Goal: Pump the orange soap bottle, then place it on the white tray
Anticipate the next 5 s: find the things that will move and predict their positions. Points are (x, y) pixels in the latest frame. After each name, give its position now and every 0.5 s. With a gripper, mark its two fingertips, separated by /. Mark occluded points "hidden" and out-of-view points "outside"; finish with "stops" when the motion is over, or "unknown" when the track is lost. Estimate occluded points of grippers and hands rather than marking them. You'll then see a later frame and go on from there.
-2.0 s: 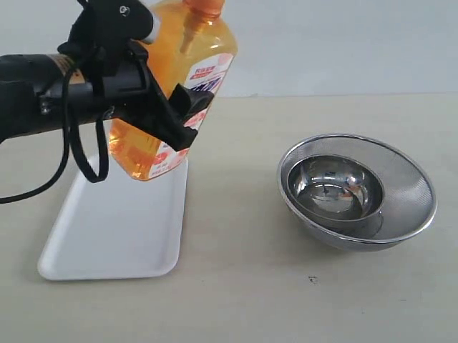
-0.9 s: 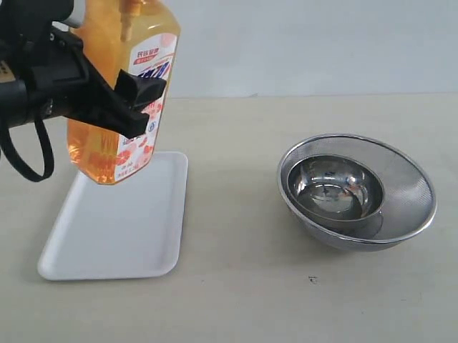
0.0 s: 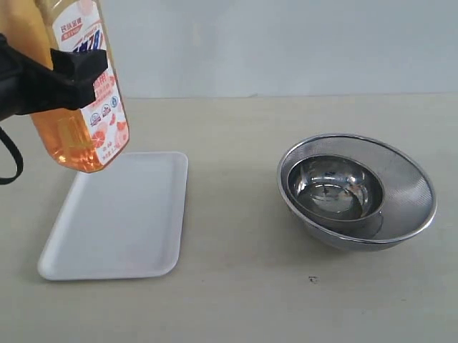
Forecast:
orange soap pump bottle: (70, 78) (82, 98) (91, 112) (100, 125) (107, 136) (107, 137) (108, 138) (110, 140) (112, 141) (119, 144) (110, 146)
robot's left gripper: (52, 44)/(102, 53) (77, 71)/(122, 86) (110, 103)/(149, 117) (96, 105)/(135, 117) (103, 122)/(140, 134) (103, 121)/(140, 134) (106, 122)/(142, 136) (108, 123)/(144, 138) (108, 120)/(146, 132) (108, 113)/(146, 125) (93, 102)/(135, 114)

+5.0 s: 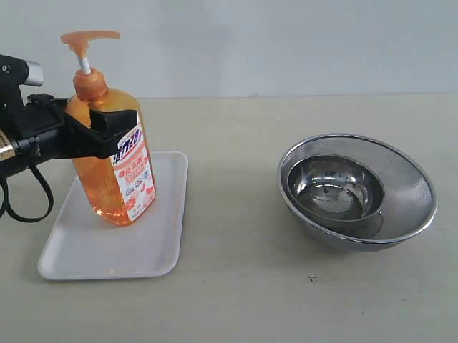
robot's left gripper: (93, 102)/(135, 114) (94, 100)/(135, 110) (90, 90)/(137, 96) (62, 64)/(115, 67) (73, 58)/(118, 66) (65, 51)/(79, 54) (69, 52)/(72, 52) (62, 58)/(65, 59) (50, 69)/(53, 70) (37, 78)/(41, 79) (39, 124)/(42, 124)
robot's right gripper: outside outside outside outside outside outside outside outside (354, 17)/(354, 17) (300, 44)/(300, 44) (251, 46)/(251, 46)

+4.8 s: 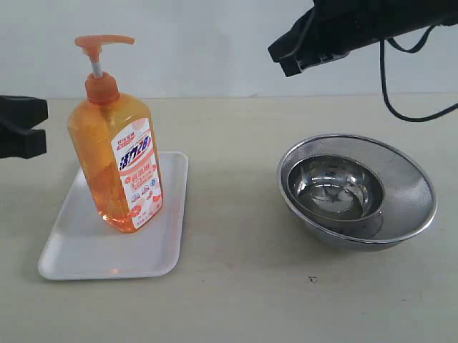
robot's left gripper: (40, 104)/(44, 105) (26, 149)/(29, 149) (49, 157)/(52, 157) (56, 146)/(59, 147) (68, 137)/(70, 138) (76, 137)/(78, 138) (79, 143)/(81, 144) (84, 147)/(86, 148) (87, 147)/(89, 148) (81, 156)/(83, 157) (75, 152)/(77, 153)
robot's right gripper: (273, 51)/(273, 51) (232, 56)/(232, 56) (211, 80)/(211, 80) (177, 117)/(177, 117) (156, 131)/(156, 131) (150, 128)/(150, 128) (151, 126)/(151, 126) (153, 125)/(153, 125) (153, 124)/(153, 124) (162, 130)/(162, 130) (173, 111)/(173, 111)

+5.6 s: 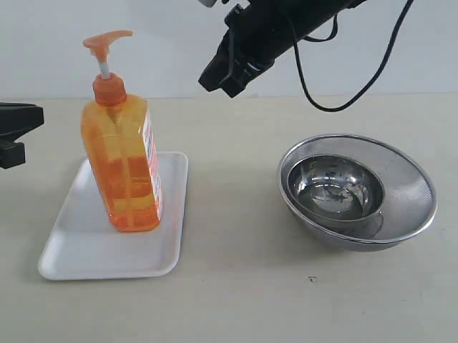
robot's left gripper: (38, 111)/(41, 112) (10, 111)/(13, 112) outside outside outside outside outside outside stops
robot's right gripper: (202, 81)/(202, 81) (233, 74)/(233, 74) (308, 36)/(308, 36) (350, 28)/(350, 28) (357, 28)/(357, 28) stops

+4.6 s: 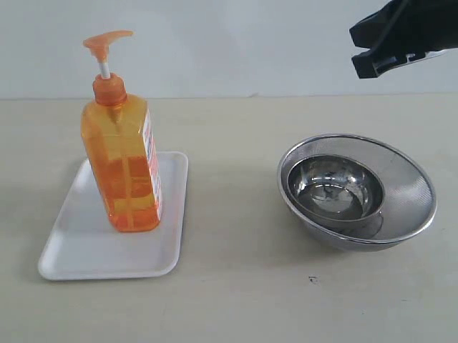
robot's right gripper: (356, 30)/(356, 30) (356, 30)/(356, 30) (356, 30)/(356, 30) (356, 30)/(356, 30) (356, 30)/(356, 30) (356, 30)/(356, 30) (356, 30)/(356, 30) (356, 30)/(356, 30) (356, 28)/(356, 28) (358, 24)/(358, 24) outside

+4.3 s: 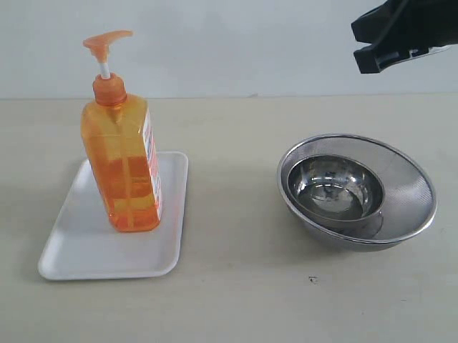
robot's right gripper: (358, 24)/(358, 24) outside outside outside outside outside outside outside outside outside outside

